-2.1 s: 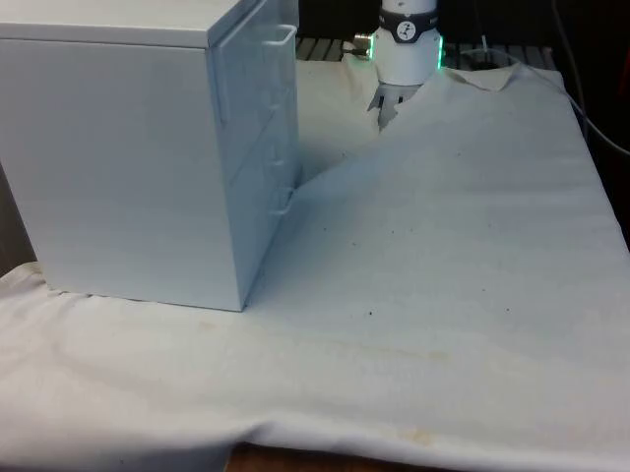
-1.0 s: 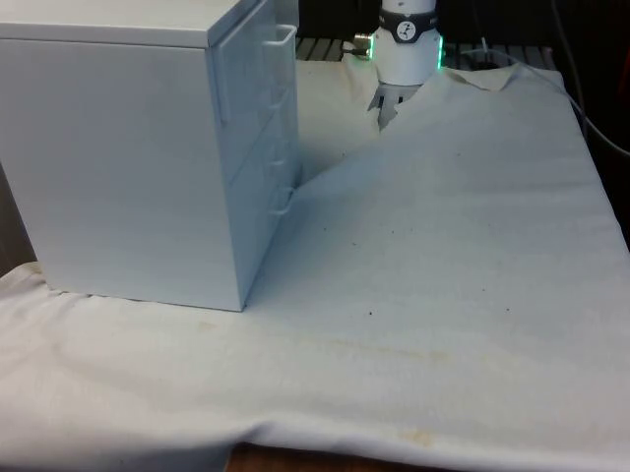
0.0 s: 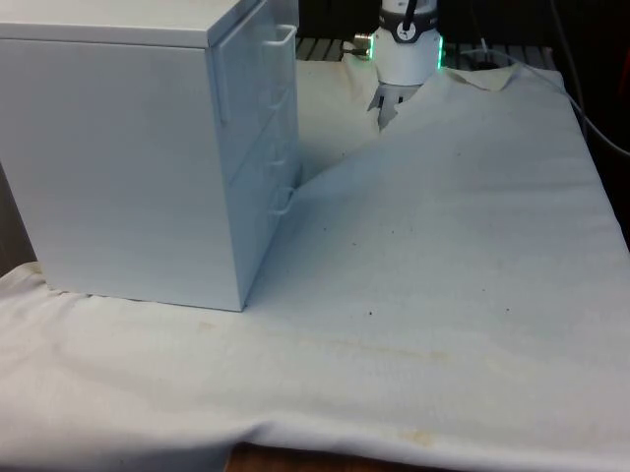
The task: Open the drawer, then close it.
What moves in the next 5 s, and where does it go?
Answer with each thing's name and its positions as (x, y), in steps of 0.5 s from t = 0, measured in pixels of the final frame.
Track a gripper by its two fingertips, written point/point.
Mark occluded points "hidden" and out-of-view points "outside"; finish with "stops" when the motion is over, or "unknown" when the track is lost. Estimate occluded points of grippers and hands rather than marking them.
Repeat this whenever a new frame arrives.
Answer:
white drawer: (171, 50) (171, 50) (171, 50) (171, 50) (173, 51) (183, 53) (205, 53) (227, 53) (249, 53) (273, 52) (291, 53)
black robot gripper: (331, 0)/(406, 29) (305, 8)/(382, 48) (291, 21)/(365, 53) (279, 26)/(350, 65) (277, 35)/(338, 72) (291, 46)/(317, 66) (312, 44)/(329, 61) (332, 42)/(342, 55) (352, 41)/(360, 52) (374, 40)/(382, 51) (391, 42)/(399, 54)

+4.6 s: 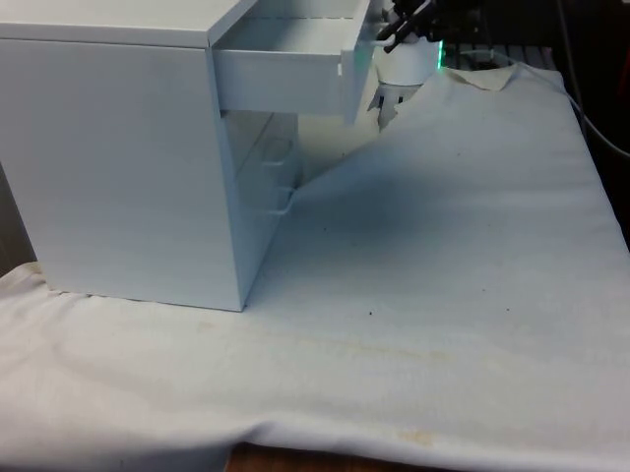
white drawer: (278, 52) (294, 54) (304, 55) (314, 56) (319, 59) (316, 59) (315, 71) (316, 81) stops
black robot gripper: (378, 39)/(386, 51) (394, 42)/(402, 55) (404, 44)/(412, 57) (416, 46)/(424, 59) (421, 46)/(432, 62) (414, 30)/(448, 72) (424, 21)/(476, 81) (432, 33)/(486, 93) (430, 51)/(481, 110) (418, 64)/(470, 120) (411, 72)/(463, 126)

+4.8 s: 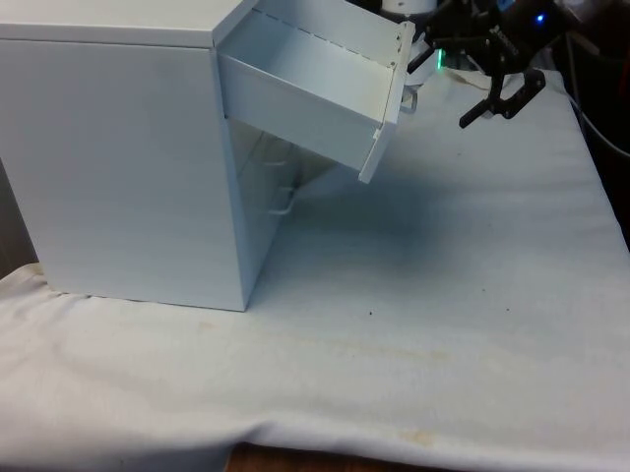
white drawer: (315, 82) (315, 82) (315, 82) (315, 82) (315, 82) (313, 80) (303, 73) (282, 65) (254, 55) (228, 50) (208, 51)
black robot gripper: (409, 71)/(462, 125) (414, 73)/(465, 127) (418, 76)/(469, 129) (421, 82)/(465, 128) (427, 104)/(443, 120) (426, 107)/(430, 111) (411, 92)/(415, 96) (394, 72)/(398, 78) (364, 55)/(369, 61) (340, 48)/(344, 54) (314, 53)/(318, 59)

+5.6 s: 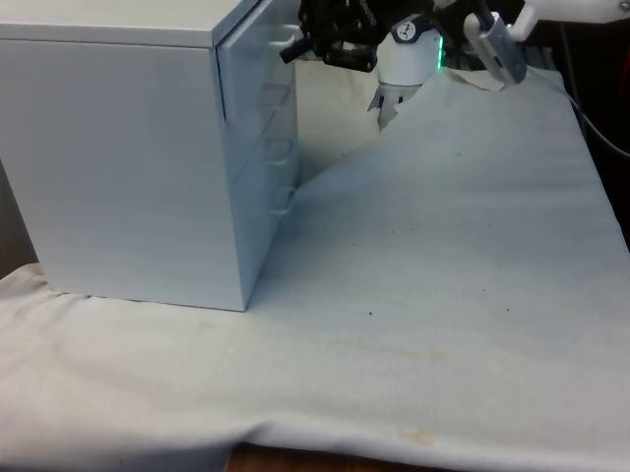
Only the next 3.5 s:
black robot gripper: (282, 55)/(285, 61) (276, 60)/(280, 66) (291, 71)/(295, 76) (315, 80)/(320, 85) (343, 87)/(348, 92) (351, 71)/(375, 97) (359, 54)/(400, 99) (360, 37)/(409, 91)

